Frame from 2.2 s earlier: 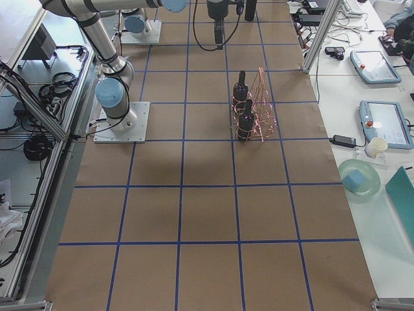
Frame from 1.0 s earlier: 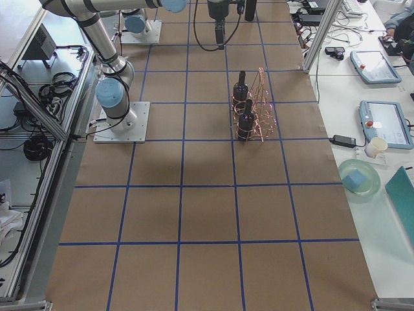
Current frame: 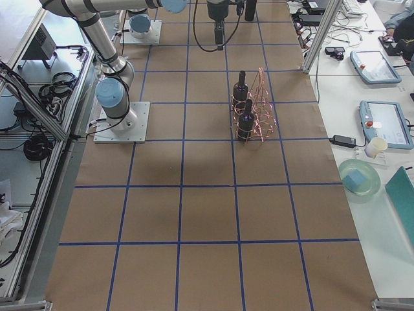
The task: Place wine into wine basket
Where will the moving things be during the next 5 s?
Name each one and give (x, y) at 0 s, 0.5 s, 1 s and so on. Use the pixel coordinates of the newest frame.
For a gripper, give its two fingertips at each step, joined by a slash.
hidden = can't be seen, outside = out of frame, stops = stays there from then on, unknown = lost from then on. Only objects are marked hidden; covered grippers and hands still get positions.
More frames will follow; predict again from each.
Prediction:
dark wine bottle: (250, 6) (250, 6) (250, 6) (250, 6) (250, 6) (250, 6) (250, 7) (250, 8) (249, 9) (244, 16) (234, 29)
robot's left gripper: outside outside outside outside outside outside outside outside outside outside (231, 13)/(233, 16)

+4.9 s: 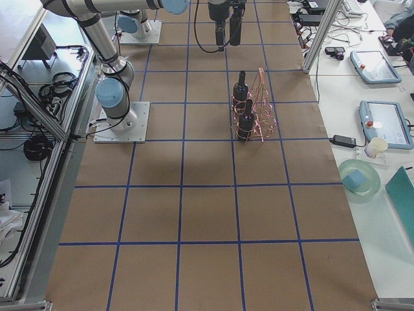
dark wine bottle: (235, 28) (225, 40) (219, 48) (219, 48) stops
robot's left gripper: (233, 11)/(235, 14) (221, 26)/(222, 30) (220, 31)/(220, 34) (220, 32)/(220, 35) (220, 33)/(221, 36) (221, 29)/(222, 34) (225, 10)/(228, 17) outside outside outside outside
robot's right gripper: (223, 38)/(221, 52) (223, 39)/(221, 53) (223, 39)/(221, 53) (223, 39)/(221, 53) (223, 39)/(221, 53) (222, 39)/(221, 53) (222, 37)/(220, 51) (220, 27)/(217, 40) (219, 16)/(216, 28) (221, 24)/(219, 34) (220, 29)/(219, 39)

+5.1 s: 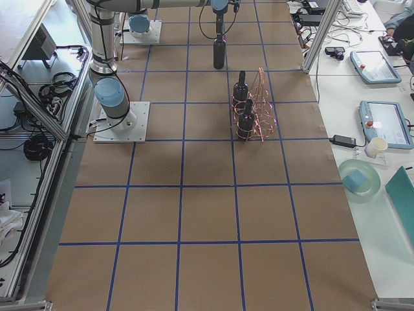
dark wine bottle: (219, 51) (219, 51) (219, 51) (219, 50) (217, 49) (218, 55) (221, 66) (224, 76) (232, 80) (240, 85) (246, 89)
robot's right gripper: (220, 30)/(219, 39) (221, 31)/(220, 40) (220, 33)/(219, 39) (220, 33)/(220, 36) (220, 28)/(219, 32) (211, 29)/(211, 33) (213, 42)/(213, 46) (227, 55)/(227, 60) (240, 62)/(241, 68) (244, 67)/(246, 72) (248, 70)/(249, 76)

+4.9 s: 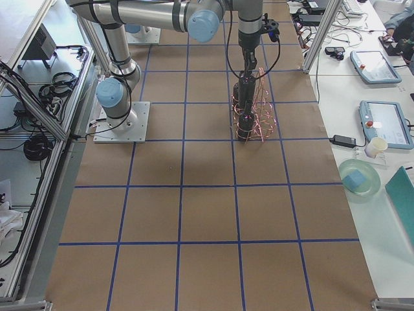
dark wine bottle: (246, 88) (247, 93) (247, 97) (247, 101) (246, 105) (245, 109) stops
robot's right gripper: (247, 70)/(249, 75) (247, 74)/(249, 80) (249, 78)/(250, 84) (248, 83)/(249, 88) (246, 88)/(248, 94) (248, 92)/(249, 98) (252, 84)/(255, 97) (243, 58)/(244, 72) (229, 39)/(229, 51) (226, 37)/(227, 50) (225, 35)/(227, 48)

